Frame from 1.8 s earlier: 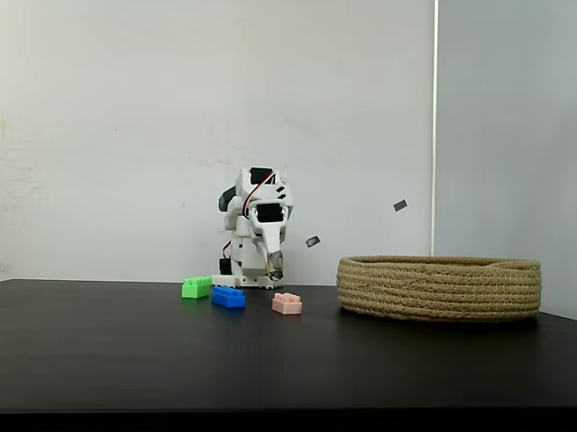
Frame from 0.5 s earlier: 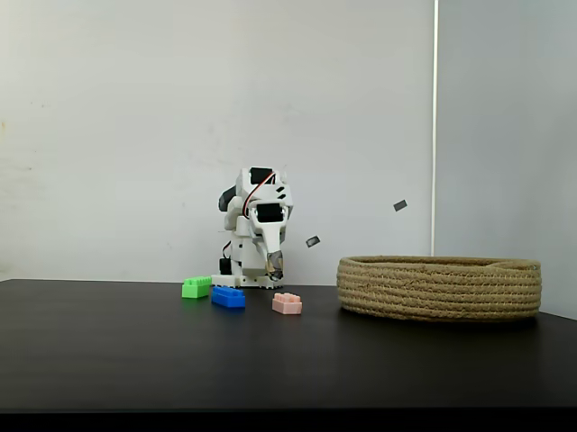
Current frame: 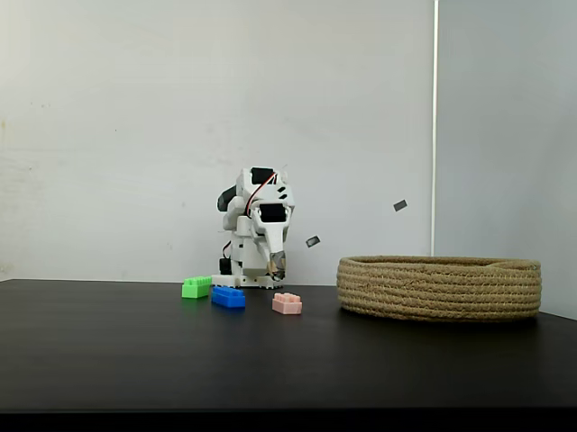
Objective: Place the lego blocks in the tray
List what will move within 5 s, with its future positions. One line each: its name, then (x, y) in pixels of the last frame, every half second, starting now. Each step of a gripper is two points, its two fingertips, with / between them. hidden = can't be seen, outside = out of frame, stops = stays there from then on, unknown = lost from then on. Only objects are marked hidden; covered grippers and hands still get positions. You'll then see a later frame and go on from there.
blue lego block: (228, 297) (228, 297) (228, 297) (228, 297) (227, 297) (285, 265) (344, 232) (402, 200) hidden hidden hidden
gripper: (285, 274)/(285, 274) (280, 290)/(261, 293) (272, 285)/(233, 293) (247, 303)/(206, 309) (231, 315)/(215, 317) (260, 291)/(250, 291) (344, 239)/(332, 245) (413, 200)/(392, 214) (378, 233)/(316, 265) (279, 259)/(226, 293) (297, 301)/(243, 331)

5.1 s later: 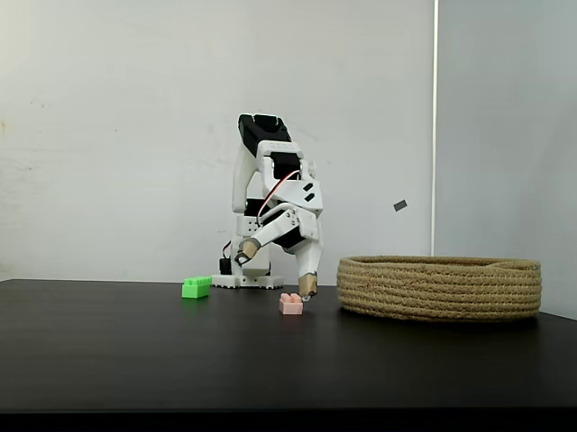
pink lego block: (290, 304) (290, 304) (290, 304) (295, 301) (312, 281) (384, 231) hidden hidden hidden hidden hidden
gripper: (307, 301)/(249, 331) (311, 301)/(262, 335) (304, 308)/(278, 348) (305, 313)/(299, 321) (314, 272)/(307, 280) (406, 222)/(396, 231) (408, 242)/(350, 284) (286, 228)/(208, 239) (190, 258)/(115, 249) (186, 278)/(122, 286) (191, 294)/(139, 307)

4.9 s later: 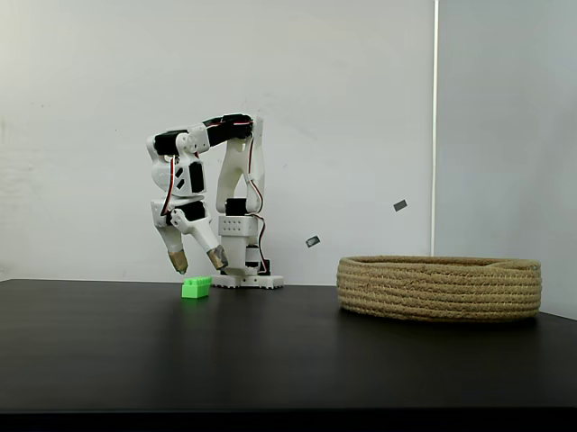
green lego block: (197, 287) (189, 286) (185, 285) hidden hidden hidden hidden hidden hidden hidden hidden
gripper: (193, 289)/(139, 301) (186, 309)/(159, 315) (191, 311)/(178, 313) (271, 276)/(256, 276) (406, 220)/(392, 224) (412, 249)/(367, 263) (326, 261)/(326, 261) (284, 278)/(284, 278) (296, 267)/(296, 267) (294, 268)/(294, 268) (281, 269)/(281, 269)

